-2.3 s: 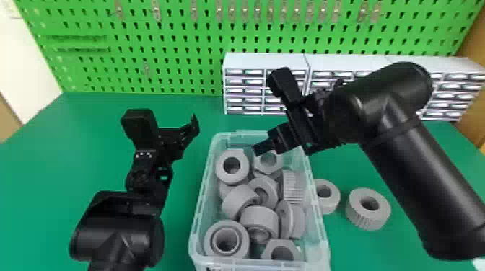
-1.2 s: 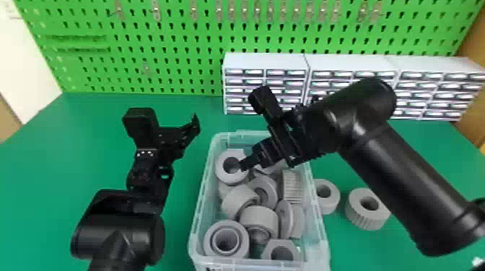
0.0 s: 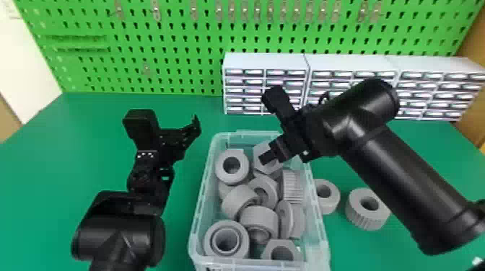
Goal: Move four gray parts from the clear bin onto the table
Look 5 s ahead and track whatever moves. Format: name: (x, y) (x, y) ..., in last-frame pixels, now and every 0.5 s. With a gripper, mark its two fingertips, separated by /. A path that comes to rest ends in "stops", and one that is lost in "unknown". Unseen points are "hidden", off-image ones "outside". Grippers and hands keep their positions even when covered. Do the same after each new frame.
gray hex nut: (268, 157) (268, 157) (268, 157) (268, 157) (268, 157) (268, 157) (268, 157) (267, 159) (266, 160) (265, 156) (262, 145)
robot's right gripper: (262, 158)/(280, 147) (270, 159)/(287, 146) (271, 160)/(287, 146) (271, 154)/(285, 139) (273, 156)/(286, 140) (272, 157)/(285, 141) (270, 157)/(282, 140) (272, 158)/(284, 141) (274, 153)/(278, 147) (273, 150)/(277, 144) (271, 139)/(276, 133)

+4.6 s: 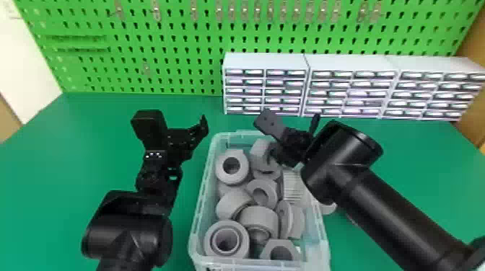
gray hex nut: (264, 155) (263, 142) (268, 126) (279, 119) (295, 118) (313, 121) (333, 125) (354, 129) (368, 140) (361, 151) (356, 161)
robot's left gripper: (166, 117)/(204, 116) (166, 118)/(203, 118) (164, 122)/(201, 121) (160, 123)/(198, 122) (156, 125)/(194, 123) (155, 123)/(193, 122) (158, 120)/(196, 119) (158, 118)/(196, 117) (160, 116)/(199, 115) stops
robot's right gripper: (272, 148)/(277, 142) (271, 135)/(276, 129) (278, 120)/(284, 114) (291, 115)/(298, 110) (304, 115)/(312, 112) (325, 117)/(333, 115) (349, 120)/(358, 118) (367, 130)/(376, 129) (381, 141)/(390, 141) (373, 153)/(382, 153) (366, 162)/(375, 162)

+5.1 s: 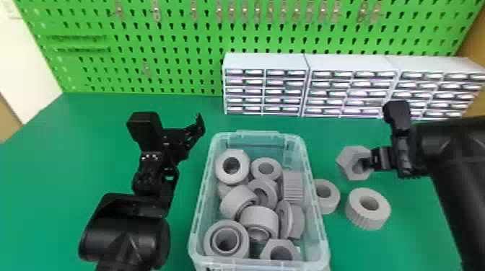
gray hex nut: (355, 163) (353, 169) (350, 170) (347, 172) stops
robot's right gripper: (366, 165)/(374, 164) (364, 171)/(372, 171) (359, 172)/(367, 171) (357, 174)/(365, 174) (355, 175)/(365, 175) (353, 176)/(367, 175) (348, 173)/(363, 172) (339, 146)/(361, 143) (333, 126)/(355, 123) (319, 123)/(341, 119) (303, 130)/(324, 124)

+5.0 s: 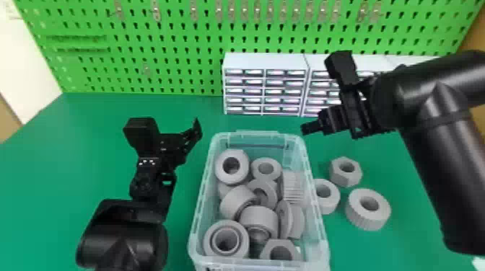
robot's left gripper: (159, 120)/(197, 119) (159, 120)/(197, 119) (156, 120)/(195, 119) (150, 120)/(189, 119) (146, 117)/(185, 116) (144, 112)/(183, 111) (146, 110)/(185, 109) (146, 108)/(185, 107) stops
robot's right gripper: (303, 130)/(324, 124) (278, 140)/(298, 132) (258, 156)/(276, 147) (250, 179)/(267, 168) (235, 200)/(252, 187) (228, 210)/(244, 197) (227, 221)/(243, 207) (228, 229)/(244, 215) (225, 237)/(241, 223) (226, 240)/(242, 225) (230, 238)/(237, 231)

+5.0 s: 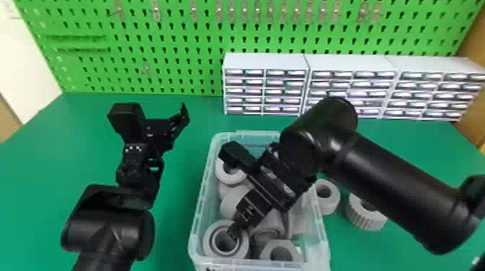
gray round bearing: (226, 242) (227, 240) (233, 231) (238, 214) (245, 194) (255, 175) (271, 160) (290, 152) (313, 152) (330, 160) (341, 174)
robot's left gripper: (144, 105)/(184, 104) (144, 106)/(183, 105) (143, 107)/(182, 106) (141, 107)/(181, 106) (142, 107)/(182, 106) (142, 108)/(182, 107) (143, 110)/(182, 109) (145, 112)/(185, 111) (147, 115)/(186, 114) stops
robot's right gripper: (230, 238)/(237, 231) (231, 233)/(237, 228) (238, 222)/(244, 217) (245, 203)/(251, 199) (251, 186)/(257, 182) (260, 167)/(267, 164) (280, 153)/(287, 151) (299, 146)/(306, 145) (324, 146)/(331, 146) (344, 152)/(351, 151) (353, 169)/(360, 169)

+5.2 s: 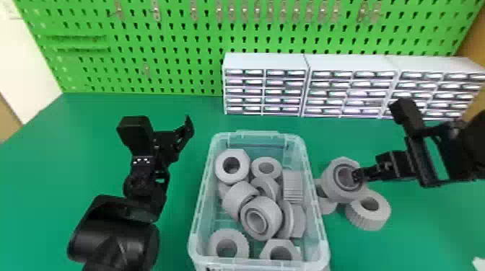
gray round bearing: (343, 182) (338, 196) (336, 214) (335, 225) (344, 231) (348, 236) (347, 239) stops
robot's right gripper: (354, 177)/(361, 176) (349, 190)/(356, 189) (341, 208)/(348, 206) (340, 218)/(347, 216) (349, 225)/(356, 223) (356, 231)/(363, 229) (357, 235)/(369, 232) (352, 232)/(373, 228) (353, 196)/(374, 194) (353, 161)/(373, 163) (370, 114)/(392, 117)

